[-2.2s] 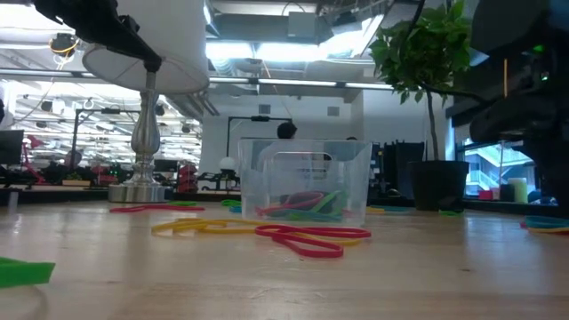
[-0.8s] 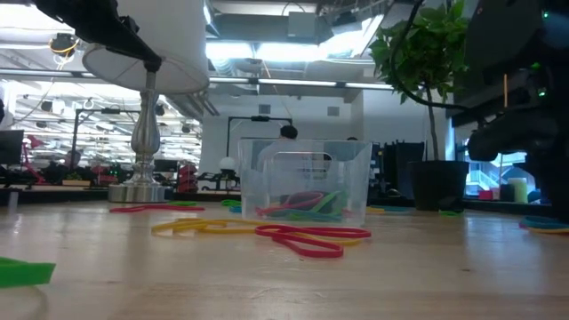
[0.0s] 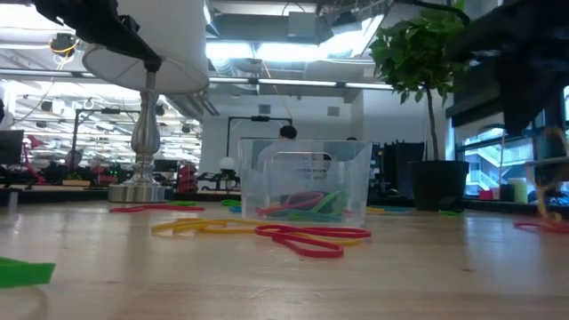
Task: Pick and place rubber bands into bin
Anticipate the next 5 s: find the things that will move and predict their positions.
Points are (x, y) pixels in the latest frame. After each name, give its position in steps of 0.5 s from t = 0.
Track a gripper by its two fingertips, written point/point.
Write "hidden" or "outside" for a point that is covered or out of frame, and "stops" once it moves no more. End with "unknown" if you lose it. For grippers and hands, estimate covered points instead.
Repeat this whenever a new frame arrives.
blue rubber band: (510, 155) (486, 134) (359, 59) (316, 144) (311, 172) (311, 191) (310, 204) stops
robot's left gripper: (158, 60)/(152, 56) (158, 59)/(151, 56) (158, 60)/(151, 55) (158, 61)/(153, 56) (157, 60)/(151, 55) (157, 60)/(151, 55) (158, 63)/(156, 57) (185, 65)/(185, 61) (198, 99)/(199, 97) (178, 161)/(181, 162) (152, 213)/(154, 216)
robot's right gripper: (518, 138)/(519, 138) (477, 131)/(477, 131) (366, 65)/(366, 65) (325, 144)/(325, 144) (320, 170)/(326, 170) (317, 169)/(330, 169) (316, 168)/(324, 170) (342, 93)/(343, 95) (470, 107)/(470, 108) (503, 138)/(503, 139) (502, 138)/(503, 139)

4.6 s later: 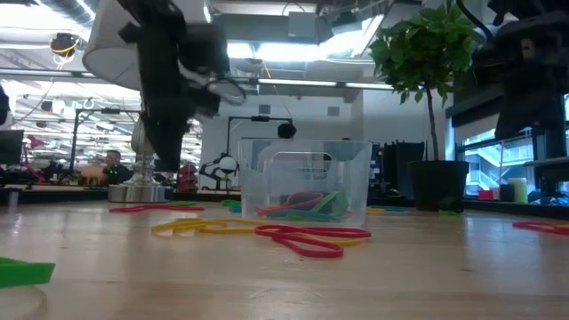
red rubber band: (156, 208) (156, 208) (198, 142) (270, 110) (297, 161) (300, 191) (301, 196) stops
robot's left gripper: (172, 174)/(175, 175) (149, 217)/(151, 219) (206, 133)/(206, 133) (291, 72)/(291, 72) (301, 168)/(301, 168) (303, 177)/(303, 178) (307, 131)/(307, 130) (276, 70)/(276, 68) (210, 90)/(210, 90) (180, 90)/(180, 90) (176, 92)/(176, 92)
robot's right gripper: (502, 138)/(503, 139) (501, 138)/(501, 139) (499, 137)/(500, 139) (488, 131)/(488, 133) (485, 129)/(486, 131) (485, 129)/(485, 130) (484, 128)/(484, 130) (483, 128)/(484, 129) (464, 113)/(464, 114) (376, 99)/(377, 99) (331, 135)/(331, 135)

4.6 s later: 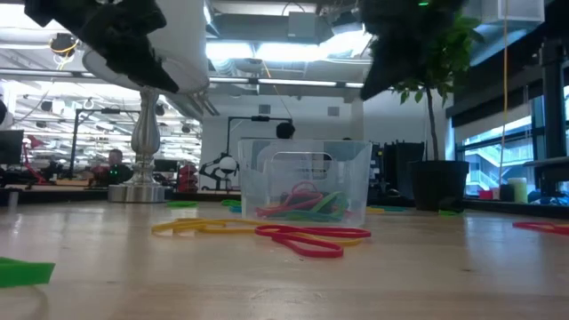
blue rubber band: (389, 209) (389, 209) (389, 209) (389, 209) (389, 209) (389, 209) (383, 194) (372, 169) (359, 127) (327, 108) (305, 134)
robot's right gripper: (362, 100)/(362, 101) (327, 146)/(327, 146) (366, 185)/(366, 185) (373, 202)/(377, 200) (375, 211)/(378, 208) (378, 215)/(381, 213) (372, 200)/(372, 200) (366, 146)/(366, 146) (353, 100)/(353, 100) (305, 63)/(306, 63) (285, 93)/(285, 93)

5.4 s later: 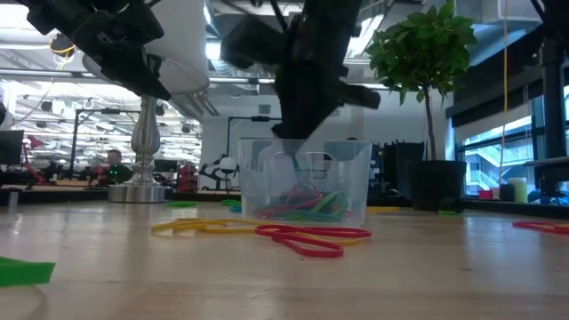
blue rubber band: (297, 180) (298, 188) (299, 192) stops
yellow rubber band: (196, 226) (196, 226) (196, 226) (196, 226) (196, 226) (196, 226) (196, 226) (180, 175) (276, 82) (289, 106) (300, 145)
robot's left gripper: (169, 98)/(169, 98) (163, 103)/(163, 103) (156, 113)/(156, 113) (171, 107)/(171, 107) (201, 127)/(200, 127) (197, 221)/(193, 225) (184, 234)/(184, 234) (185, 137)/(185, 137) (257, 24)/(257, 24) (287, 40)/(287, 40) (303, 115)/(303, 115)
robot's right gripper: (288, 156)/(288, 156) (291, 149)/(304, 152) (315, 132)/(336, 137) (374, 114)/(383, 116) (508, 117)/(513, 130) (529, 132)/(531, 149) (535, 129)/(536, 146) (534, 127)/(535, 145) (526, 121)/(526, 140) (521, 115)/(521, 135) (520, 114)/(520, 134)

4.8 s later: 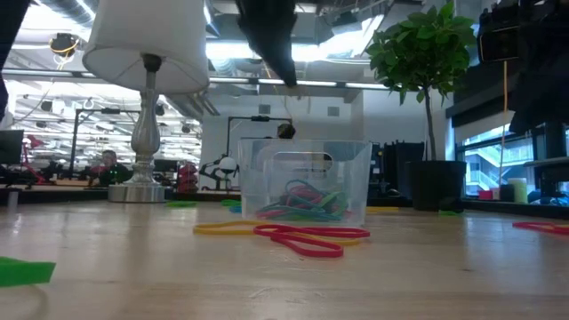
yellow rubber band: (297, 132) (307, 173) (314, 203) stops
robot's left gripper: (293, 86)/(293, 86) (319, 163)/(319, 163) (316, 151)/(318, 153) (267, 104)/(266, 104) (258, 93)/(258, 93) (243, 156)/(248, 157) (245, 199)/(251, 201) (241, 210)/(244, 210) (250, 162)/(250, 162) (238, 185)/(242, 186) (237, 203)/(246, 205)
robot's right gripper: (520, 114)/(521, 134) (521, 114)/(520, 134) (521, 114)/(520, 134) (514, 112)/(514, 132) (481, 110)/(485, 127) (454, 117)/(462, 132) (434, 123)/(444, 137) (432, 122)/(442, 136) (435, 123)/(445, 137) (435, 122)/(445, 136) (432, 119)/(442, 134)

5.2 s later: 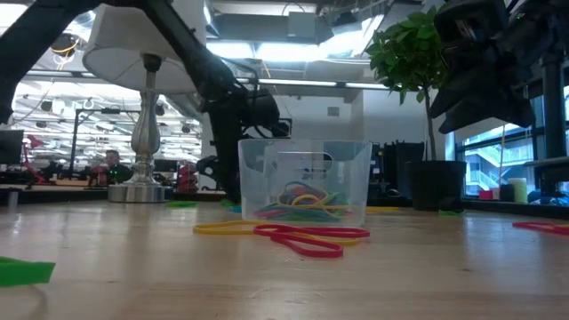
green rubber band: (236, 204) (242, 188) (287, 106) (301, 155) (307, 181) (307, 192) (307, 199) stops
robot's left gripper: (236, 208)/(243, 209) (242, 179)/(242, 179) (280, 91)/(280, 91) (306, 134)/(306, 134) (297, 168)/(303, 167) (289, 128)/(296, 123) (216, 102)/(216, 102) (143, 93)/(143, 93) (145, 88)/(145, 88) stops
robot's right gripper: (432, 119)/(442, 134) (432, 119)/(442, 134) (433, 120)/(443, 134) (444, 118)/(452, 134) (473, 114)/(477, 132) (476, 115)/(480, 132) (483, 123)/(484, 124) outside outside outside outside

